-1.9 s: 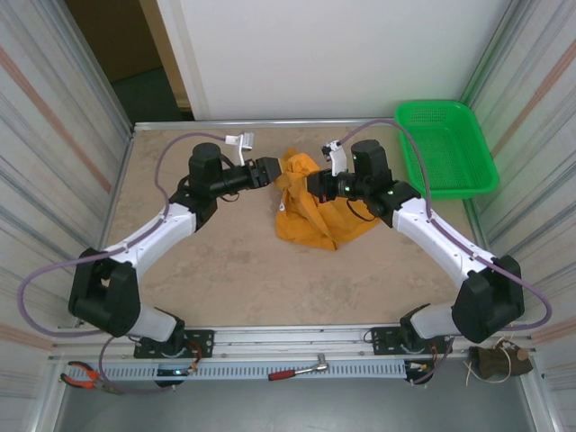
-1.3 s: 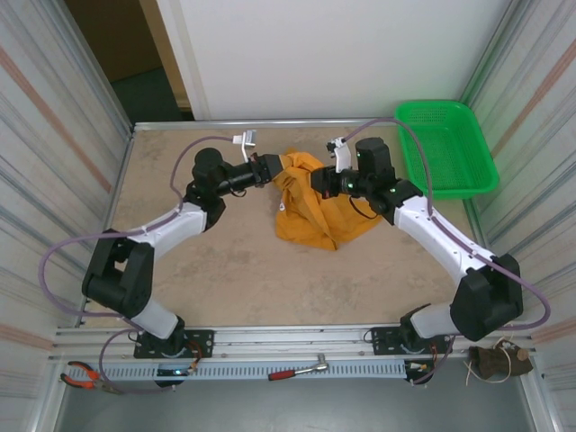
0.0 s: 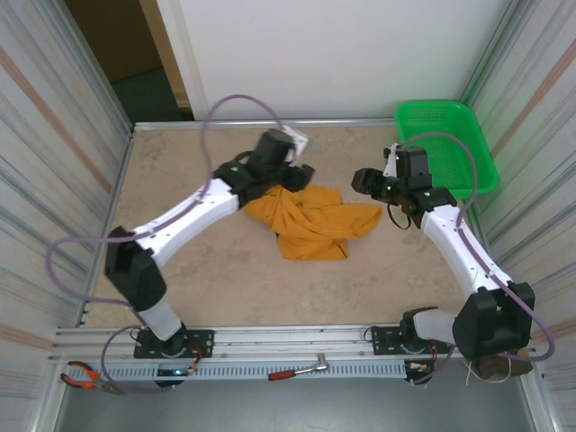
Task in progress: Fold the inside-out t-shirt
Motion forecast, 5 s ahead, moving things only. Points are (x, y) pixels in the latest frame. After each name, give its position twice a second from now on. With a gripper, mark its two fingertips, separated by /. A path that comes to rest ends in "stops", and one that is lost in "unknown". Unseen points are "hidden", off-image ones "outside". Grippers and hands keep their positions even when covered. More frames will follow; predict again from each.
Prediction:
orange t-shirt: (310, 217) (310, 217) (311, 217) (304, 218) (294, 219) (294, 219) (288, 214) (263, 186) (246, 166) (262, 183) (277, 199)
robot's left gripper: (285, 159)/(307, 170) (226, 208)/(245, 200) (272, 220)/(276, 219) (263, 213)/(264, 213) (254, 220)/(254, 220) (254, 221)/(255, 221) (251, 209)/(251, 209) (225, 123)/(226, 123) (237, 130)/(238, 130) (282, 159)/(300, 159) (196, 153)/(218, 145)
robot's right gripper: (355, 180)/(371, 185) (281, 186)/(300, 183) (298, 191)/(298, 191) (343, 220)/(356, 220) (298, 193)/(315, 189) (291, 198)/(301, 194) (312, 180)/(312, 180) (364, 64)/(364, 64) (336, 112)/(341, 120) (339, 152)/(350, 158) (267, 229)/(286, 230)

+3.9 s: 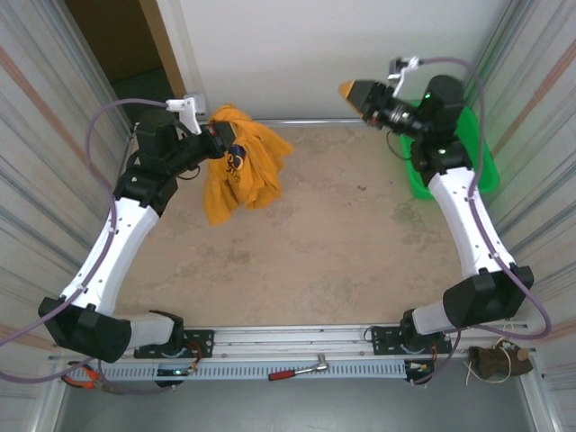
orange t-shirt: (243, 163) (258, 179) (274, 196) (287, 209) (292, 212) (285, 150) (313, 146) (319, 150) (324, 150) (323, 152) (318, 155)
robot's left gripper: (235, 127)/(236, 127) (277, 153)/(290, 152) (208, 150)/(230, 143) (190, 161)/(211, 150) (188, 160)/(209, 149) (196, 165)/(219, 156) (242, 157)/(264, 161) (268, 143)/(291, 149) (302, 125)/(306, 127) (264, 108)/(274, 115) (289, 108)/(300, 123)
robot's right gripper: (343, 88)/(346, 94) (339, 150)/(349, 157) (276, 213)/(293, 215) (251, 242)/(270, 243) (252, 227)/(252, 227) (301, 45)/(301, 45) (304, 60)/(304, 60) (315, 59)/(315, 60) (326, 56)/(326, 56) (314, 57)/(314, 57) (302, 63)/(303, 63)

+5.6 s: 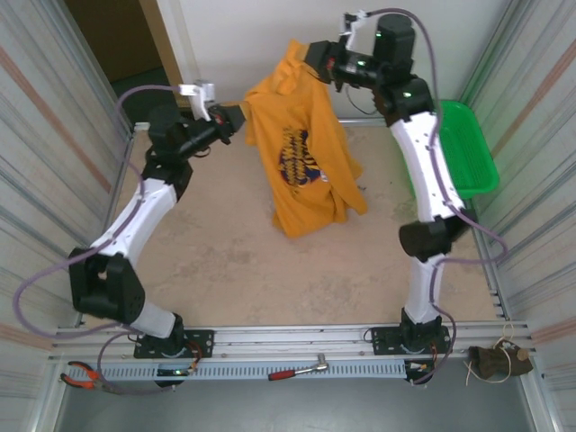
orange t-shirt: (301, 144) (232, 166) (293, 162) (279, 169) (284, 162) (289, 154) (279, 124) (253, 109) (291, 168) (303, 185) (304, 189)
robot's left gripper: (249, 106)/(249, 106) (232, 88)/(232, 89) (294, 144)/(307, 149) (192, 189)/(208, 176) (197, 217)/(213, 202) (209, 198)/(209, 198) (166, 81)/(167, 80) (154, 4)/(155, 4) (356, 157)/(359, 158) (281, 180)/(304, 179) (205, 229)/(223, 217)
robot's right gripper: (298, 56)/(298, 56) (251, 57)/(251, 58) (359, 80)/(368, 96) (287, 191)/(303, 195) (262, 186)/(276, 189) (280, 163)/(280, 163) (313, 69)/(313, 69) (302, 36)/(302, 36) (364, 84)/(371, 97) (372, 147)/(386, 159) (345, 222)/(364, 231)

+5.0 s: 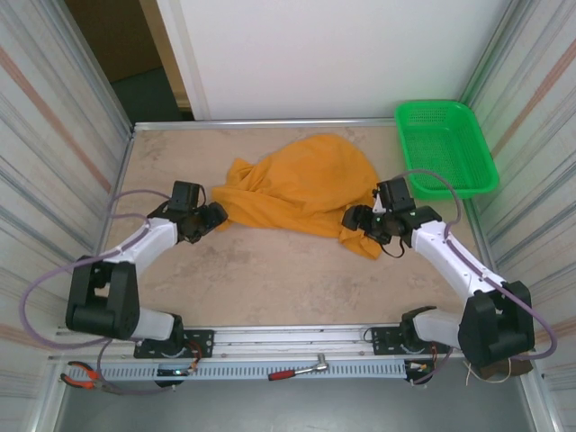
orange t-shirt: (304, 189) (304, 189) (304, 189) (304, 189) (302, 189) (301, 190) (300, 186) (288, 145) (289, 117) (284, 148) (277, 222)
robot's left gripper: (205, 229)/(223, 217) (202, 196)/(220, 187) (213, 189)/(225, 183) (218, 194)/(222, 192) (204, 182)/(205, 182) (198, 194)/(199, 194) (199, 195)/(199, 195) (168, 118)/(168, 118) (132, 53)/(132, 53) (146, 79)/(146, 78) (201, 187)/(201, 187)
robot's right gripper: (345, 222)/(364, 231) (345, 228)/(364, 236) (345, 227)/(365, 236) (346, 229)/(365, 238) (344, 237)/(360, 245) (343, 232)/(358, 240) (351, 231)/(351, 231) (425, 109)/(426, 110) (480, 59)/(480, 59) (434, 90)/(434, 90) (371, 190)/(382, 200)

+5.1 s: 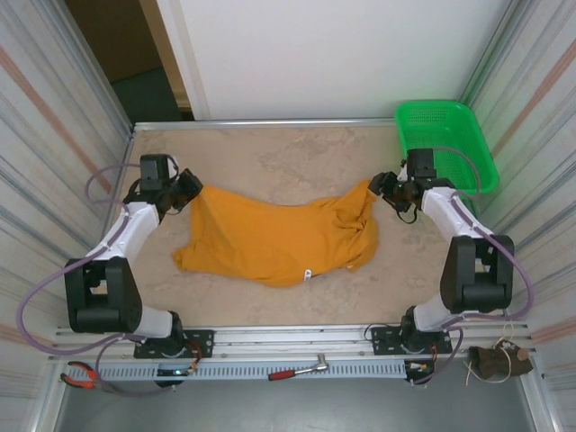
orange t-shirt: (275, 237) (273, 233) (273, 233) (273, 233) (272, 232) (271, 229) (303, 138) (315, 106) (304, 132) (307, 115) (310, 134)
robot's left gripper: (200, 185)/(200, 185) (198, 175)/(199, 175) (198, 175)/(199, 175) (198, 174)/(198, 174) (198, 173)/(198, 173) (196, 166)/(197, 166) (144, 35)/(144, 35) (110, 20)/(110, 19) (173, 62)/(173, 62) (163, 10)/(163, 9) (199, 168)/(200, 168)
robot's right gripper: (372, 188)/(384, 197) (353, 207)/(362, 212) (342, 202)/(349, 206) (348, 204)/(357, 208) (349, 205)/(358, 210) (356, 191)/(356, 191) (473, 26)/(473, 26) (519, 19)/(519, 19) (443, 35)/(444, 35) outside (379, 187)/(379, 187)

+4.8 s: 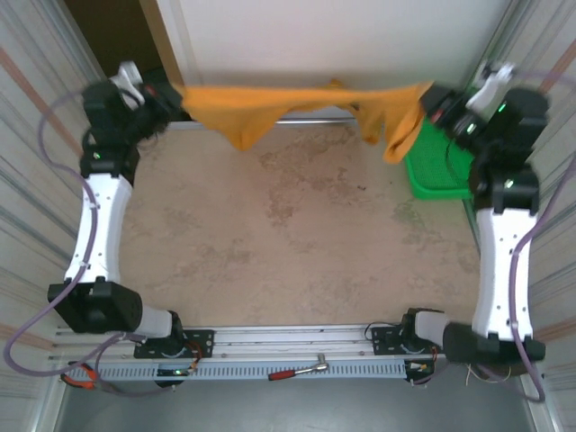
orange t-shirt: (311, 109) (309, 172) (307, 211) (303, 212) (299, 207) (294, 203) (278, 193) (274, 190) (274, 190) (279, 193) (286, 197)
robot's left gripper: (182, 91)/(182, 91) (213, 214)/(214, 213) (202, 242)/(215, 232) (192, 180)/(207, 169) (205, 171)/(219, 161) (222, 160)/(222, 160) (186, 131)/(195, 123) (162, 177)/(176, 162) (164, 226)/(178, 210) (175, 226)/(175, 226) (176, 257)/(186, 242)
robot's right gripper: (422, 88)/(422, 88) (375, 258)/(375, 258) (380, 250)/(395, 260) (364, 208)/(381, 218) (361, 218)/(377, 228) (359, 226)/(374, 236) (339, 238)/(354, 245) (330, 268)/(349, 273) (332, 277)/(346, 280) (364, 264)/(364, 264) (381, 275)/(381, 275)

